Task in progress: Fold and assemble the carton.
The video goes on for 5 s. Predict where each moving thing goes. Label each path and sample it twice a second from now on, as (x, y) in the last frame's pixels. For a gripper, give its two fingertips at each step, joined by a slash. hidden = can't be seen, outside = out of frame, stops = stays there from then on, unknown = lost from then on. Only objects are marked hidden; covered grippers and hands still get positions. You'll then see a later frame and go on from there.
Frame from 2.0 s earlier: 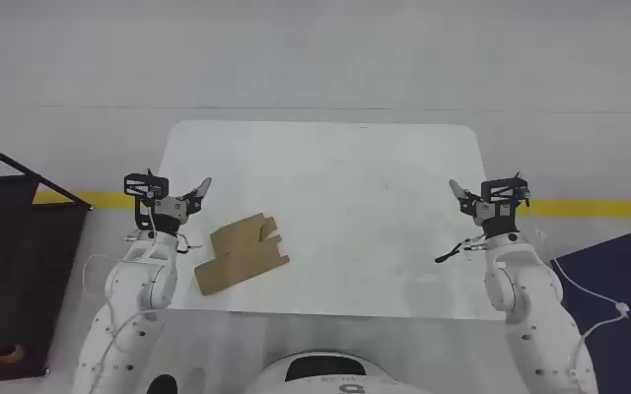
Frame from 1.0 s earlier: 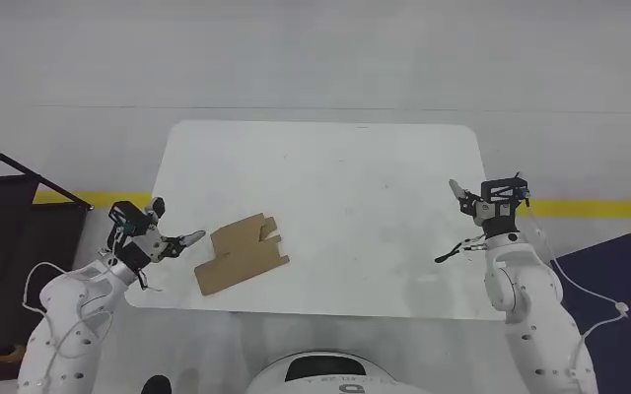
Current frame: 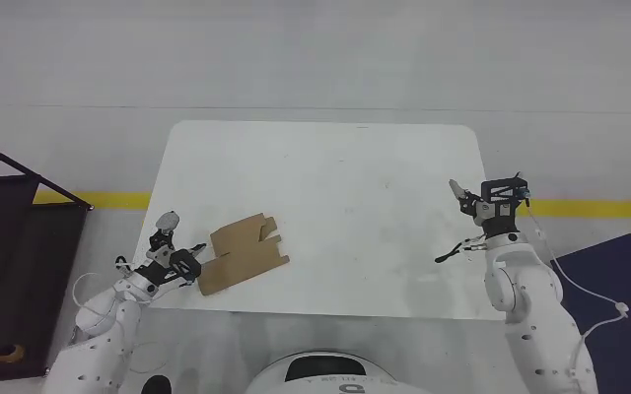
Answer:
brown cardboard carton: (241, 254) (241, 254) (247, 255) (249, 253) (253, 247) (268, 224) (286, 198) (321, 178) stops
robot's left gripper: (173, 212)/(205, 248) (189, 220)/(208, 258) (212, 224)/(224, 262) (229, 229)/(232, 267) (235, 229)/(237, 260) (237, 228)/(237, 229) (261, 196)/(261, 196) (308, 180)/(308, 180) (303, 182)/(303, 182) stops
robot's right gripper: (448, 182)/(514, 173) (448, 182)/(514, 173) (448, 182)/(514, 173) (448, 182)/(514, 173) (448, 182)/(514, 173) (448, 182)/(514, 173) (448, 182)/(514, 173) (448, 182)/(514, 173) (424, 175)/(474, 167) (410, 163)/(439, 164) (410, 163)/(439, 164)

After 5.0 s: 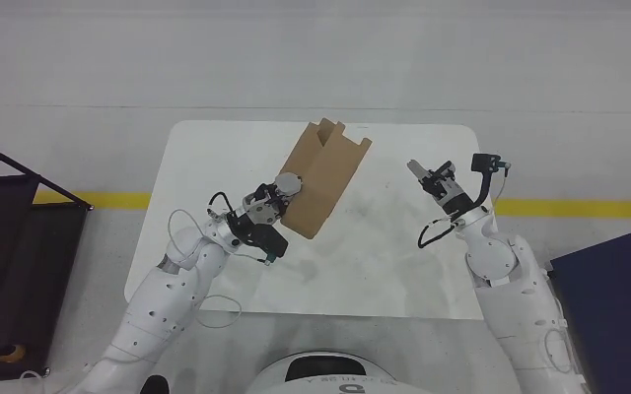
brown cardboard carton: (321, 177) (321, 177) (322, 177) (326, 178) (329, 178) (346, 179) (346, 180) (380, 171) (371, 171) (409, 148) (421, 121)
robot's left gripper: (303, 182)/(303, 182) (303, 182)/(303, 182) (303, 182)/(303, 182) (303, 182)/(303, 182) (308, 180)/(309, 181) (329, 181)/(329, 181) (331, 183)/(331, 183) (242, 148)/(280, 182) (215, 148)/(265, 188) stops
robot's right gripper: (410, 163)/(439, 164) (410, 163)/(439, 164) (410, 163)/(439, 164) (410, 163)/(439, 164) (399, 168)/(399, 163) (360, 181)/(360, 176) (352, 175)/(353, 174) (386, 171)/(386, 171) (392, 169)/(392, 169) (401, 149)/(401, 150) (400, 134)/(400, 135)

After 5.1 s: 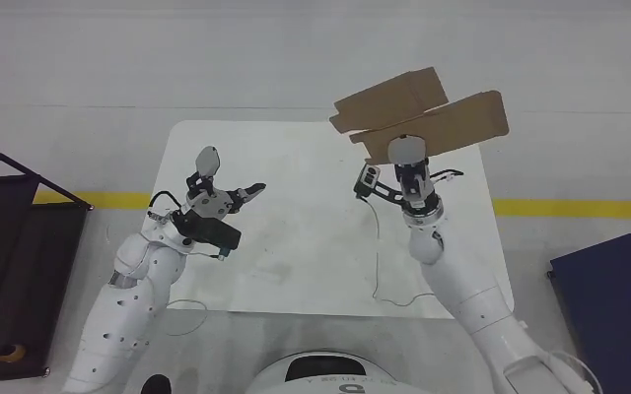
brown cardboard carton: (422, 116) (404, 121) (386, 126) (367, 131) (375, 141) (405, 150) (413, 152) (396, 137) (390, 131) (373, 132) (365, 134)
robot's left gripper: (215, 148)/(265, 188) (215, 148)/(265, 188) (215, 148)/(265, 188) (215, 148)/(265, 188) (215, 148)/(265, 188) (215, 148)/(265, 188) (218, 149)/(267, 189) (239, 150)/(295, 204) (240, 147)/(281, 194) (295, 162)/(304, 191) (308, 162)/(311, 190)
robot's right gripper: (403, 133)/(403, 134) (354, 163)/(353, 164) (378, 140)/(378, 140) (378, 141)/(377, 140) (401, 128)/(400, 128) (408, 154)/(408, 154) (417, 152)/(416, 152) (385, 143)/(384, 144) (381, 143)/(381, 143) (361, 144)/(361, 144) (356, 147)/(356, 148)

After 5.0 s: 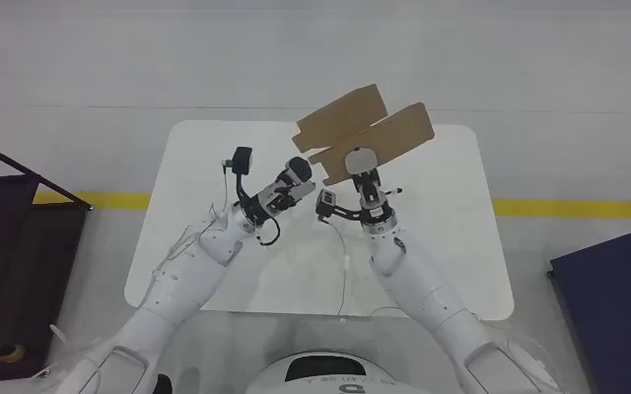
brown cardboard carton: (365, 134) (353, 142) (342, 148) (335, 148) (318, 145) (310, 166) (294, 165) (297, 175) stops
robot's left gripper: (308, 162)/(311, 190) (318, 162)/(320, 178) (325, 170)/(325, 171) (322, 169)/(322, 170) (305, 166)/(305, 166) (290, 187)/(290, 187) (275, 182)/(275, 182) (288, 197)/(288, 197) (281, 189)/(281, 190) (288, 193)/(288, 193) (286, 191)/(286, 191)
robot's right gripper: (356, 147)/(356, 148) (345, 155)/(345, 155) (337, 160)/(337, 160) (333, 155)/(337, 164) (349, 143)/(357, 156) (360, 143)/(374, 153) (393, 132)/(418, 149) (385, 137)/(411, 153) (384, 139)/(409, 152) (388, 152)/(423, 166) (385, 152)/(419, 166)

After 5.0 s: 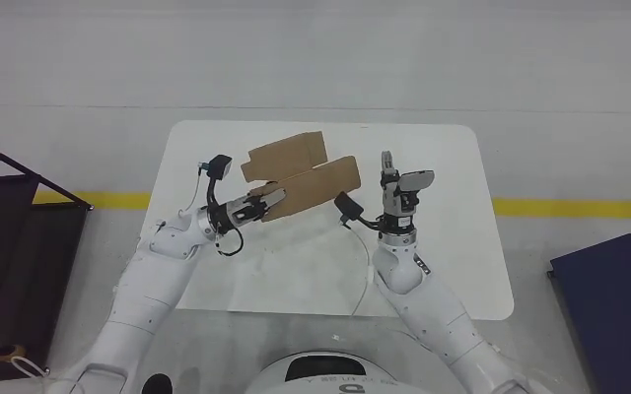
brown cardboard carton: (301, 175) (295, 170) (290, 164) (294, 166) (301, 171) (305, 196) (311, 204) (315, 209) (316, 211) (330, 205) (334, 203)
robot's left gripper: (286, 191)/(286, 191) (275, 178)/(275, 178) (275, 178)/(275, 178) (275, 178)/(275, 178) (285, 183)/(285, 183) (282, 204)/(282, 203) (292, 210)/(291, 210) (293, 214)/(293, 214) (293, 217)/(293, 217) (285, 206)/(259, 196) (284, 216)/(265, 210)
robot's right gripper: (385, 152)/(419, 166) (378, 151)/(397, 164) (429, 112)/(374, 164) (434, 112)/(376, 164) (438, 126)/(398, 157) (368, 154)/(370, 165) (343, 177)/(341, 183) (340, 187)/(337, 191) (333, 192)/(333, 192) (348, 184)/(348, 185) (353, 181)/(353, 181)

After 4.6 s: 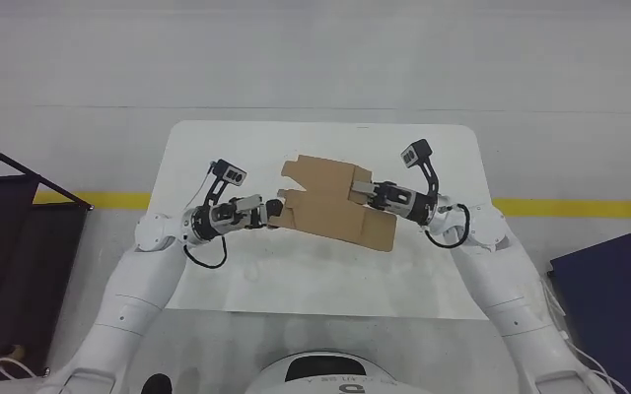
brown cardboard carton: (333, 203) (334, 203) (335, 204) (334, 204) (331, 204) (327, 205) (324, 207) (321, 208) (321, 209) (320, 212) (317, 215)
robot's left gripper: (286, 211)/(253, 199) (285, 216)/(273, 213) (291, 218)/(286, 217) (293, 216)/(282, 212) (291, 217)/(283, 213) (283, 200)/(275, 195) (294, 204)/(284, 197) (297, 219)/(285, 209) (303, 222)/(294, 216) (303, 218)/(297, 214) (301, 222)/(299, 220)
robot's right gripper: (351, 184)/(351, 184) (353, 180)/(353, 181) (351, 183)/(351, 184) (349, 185)/(349, 185) (348, 184)/(348, 184) (346, 186)/(346, 186) (342, 190)/(341, 190) (334, 195)/(334, 195) (337, 192)/(337, 192) (336, 195)/(336, 195) (333, 200)/(333, 200)

